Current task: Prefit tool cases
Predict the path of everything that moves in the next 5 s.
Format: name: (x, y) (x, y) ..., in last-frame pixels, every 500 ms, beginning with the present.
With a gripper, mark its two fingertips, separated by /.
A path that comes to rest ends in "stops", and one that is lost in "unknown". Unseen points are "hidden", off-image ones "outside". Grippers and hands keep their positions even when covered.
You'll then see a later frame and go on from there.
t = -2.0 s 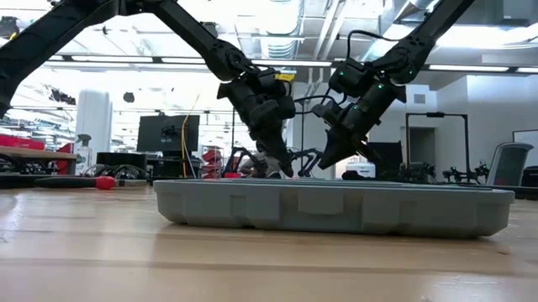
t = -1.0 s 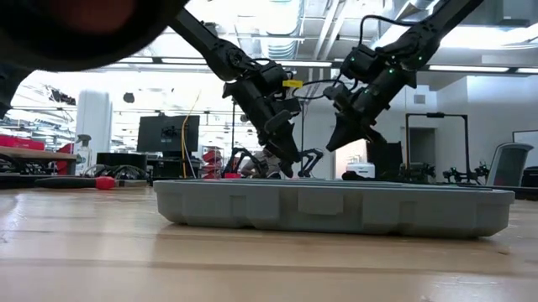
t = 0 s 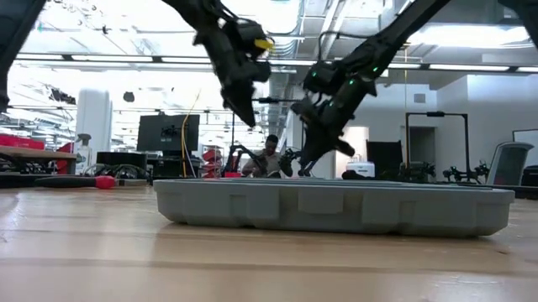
left gripper: (254, 127)/(251, 125) (218, 102)/(215, 101) (224, 106)/(221, 106) (247, 129)/(243, 137) (262, 147)/(252, 154) (274, 163)/(258, 166) (284, 175)/(262, 176) (285, 176)/(262, 177) (284, 188)/(255, 186) (283, 190)/(256, 188) (284, 175)/(259, 176)
right gripper: (300, 164)/(303, 166) (293, 178)/(296, 180) (280, 168)/(284, 169) (296, 116)/(306, 126) (315, 103)/(327, 117) (333, 103)/(345, 118) (347, 103)/(360, 118) (348, 104)/(361, 119) (349, 105)/(361, 120) stops

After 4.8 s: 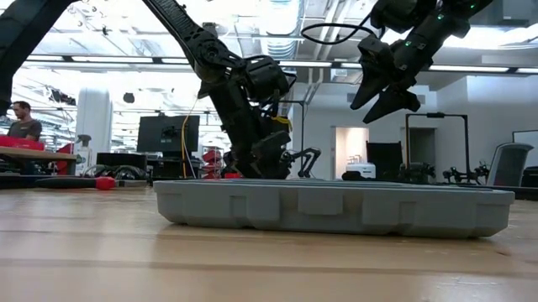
orange tape measure: hidden (280, 152) (307, 123) (316, 116) (320, 114) (322, 125) (327, 139) (339, 164) (355, 181) (359, 181) (360, 181)
left gripper: (282, 191)/(256, 189) (288, 151)/(262, 157) (318, 120)/(288, 132) (327, 112)/(295, 126) (337, 110)/(300, 130) (345, 118)/(304, 143) (351, 131)/(310, 160) (363, 145)/(316, 178) (370, 141)/(329, 171) (362, 136)/(350, 144) (352, 142)/(347, 146)
right gripper: (351, 108)/(364, 122) (355, 100)/(367, 116) (361, 89)/(373, 107) (381, 95)/(397, 112) (400, 97)/(417, 115) (408, 98)/(425, 117) (408, 101)/(425, 120) (409, 104)/(426, 122) (412, 107)/(429, 124) (416, 111)/(433, 127) (417, 112)/(434, 128)

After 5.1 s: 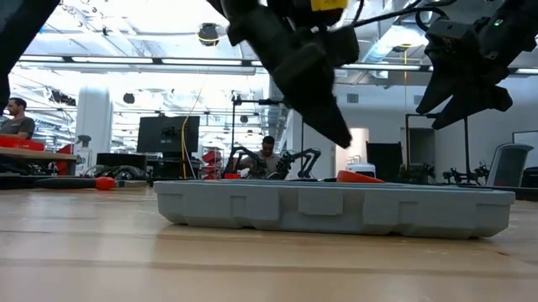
gray plastic tool case: (335, 208) (360, 212) (360, 212) (360, 212) (362, 212) (384, 209) (408, 205) (411, 204) (413, 204) (417, 204) (420, 205)
orange tape measure: (360, 181) (405, 182) (405, 182) (405, 182) (404, 182) (395, 182) (395, 180) (400, 181) (406, 182) (413, 182) (412, 182)
left gripper: (350, 143)/(346, 148) (373, 184)/(369, 183) (391, 183)/(385, 182) (408, 182)/(402, 181) (409, 185)/(400, 184) (384, 188)/(367, 185) (353, 188)/(348, 185) (347, 188)/(342, 185) (341, 188)/(336, 185) (331, 189)/(326, 187) (346, 155)/(341, 156)
right gripper: (417, 112)/(434, 128) (418, 113)/(435, 129) (418, 113)/(435, 129) (418, 113)/(435, 129) (418, 113)/(436, 130) (419, 114)/(436, 130) (417, 119)/(433, 134) (402, 140)/(414, 149) (388, 160)/(394, 165) (398, 159)/(403, 162) (364, 102)/(367, 105)

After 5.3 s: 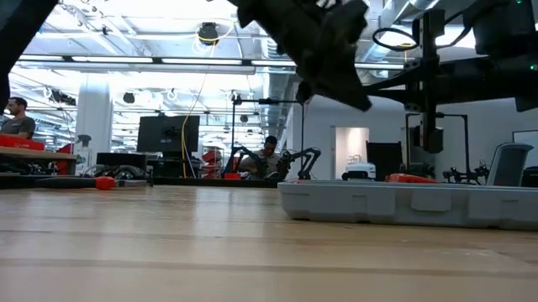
gray plastic tool case: (420, 205) (420, 205) (422, 205) (423, 205) (423, 204) (424, 204) (425, 204) (425, 204) (425, 204) (415, 205) (398, 206)
orange tape measure: (412, 182) (412, 182) (419, 182) (423, 182) (421, 182) (419, 182) (417, 182) (417, 182) (416, 182) (414, 182) hidden
left gripper: (370, 107)/(365, 111) (333, 119)/(328, 123) (319, 123)/(314, 128) (319, 123)/(314, 128) (319, 123)/(315, 127) (321, 121)/(316, 125) (322, 120)/(318, 124) (363, 139)/(358, 142) (390, 155)/(385, 157) (394, 172)/(388, 173) (380, 171)/(375, 170)
right gripper: (356, 89)/(357, 92) (333, 103)/(334, 106) (326, 94)/(327, 99) (346, 104)/(347, 110) (361, 121)/(362, 126) (365, 126)/(367, 131) (370, 132)/(372, 136) (408, 153)/(412, 156) (422, 169)/(427, 172) (415, 180)/(421, 183) (403, 167)/(409, 170)

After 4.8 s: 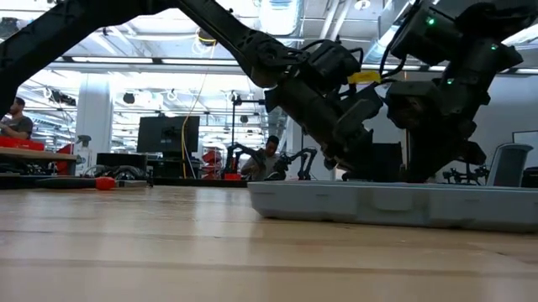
gray plastic tool case: (401, 206) (395, 206) (395, 206) (395, 206) (360, 200) (343, 203) stops
orange tape measure: hidden hidden hidden hidden (356, 173) (345, 182) stops
left gripper: (382, 185)/(377, 184) (365, 151)/(360, 151) (302, 141)/(298, 142) (263, 190)/(256, 189) (227, 189)/(219, 188) (208, 165)/(203, 163) (262, 138)/(259, 138) (302, 152)/(297, 154) (317, 167)/(312, 168) (318, 167)/(314, 168) (320, 159)/(316, 161)
right gripper: (407, 185)/(414, 186) (405, 146)/(410, 149) (438, 137)/(443, 141) (461, 185)/(469, 187) (418, 185)/(427, 187) (405, 148)/(412, 153) (393, 110)/(398, 115) (384, 104)/(390, 112) (368, 89)/(373, 97) (359, 81)/(364, 89) (355, 78)/(359, 86)

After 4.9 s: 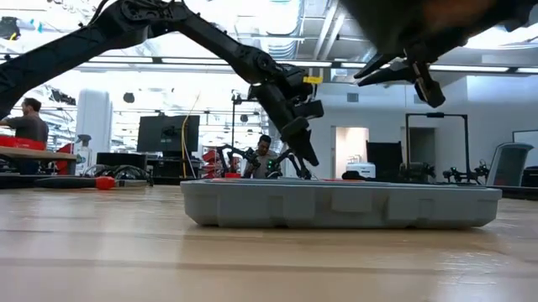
left gripper: (318, 164)/(314, 165) (321, 148)/(315, 151) (316, 143)/(307, 148) (312, 142)/(304, 148) (308, 150)/(302, 154) (286, 159)/(280, 159) (277, 135)/(272, 134) (278, 104)/(274, 104) (265, 100)/(262, 101) (249, 109)/(245, 111) (232, 119)/(229, 121)
right gripper: (354, 77)/(358, 85) (356, 81)/(361, 89) (356, 81)/(361, 89) (358, 83)/(362, 91) (362, 89)/(366, 97) (363, 124)/(368, 128) (336, 146)/(340, 150) (330, 169)/(334, 171) (319, 176)/(323, 178) (297, 172)/(302, 175) (276, 169)/(280, 172)

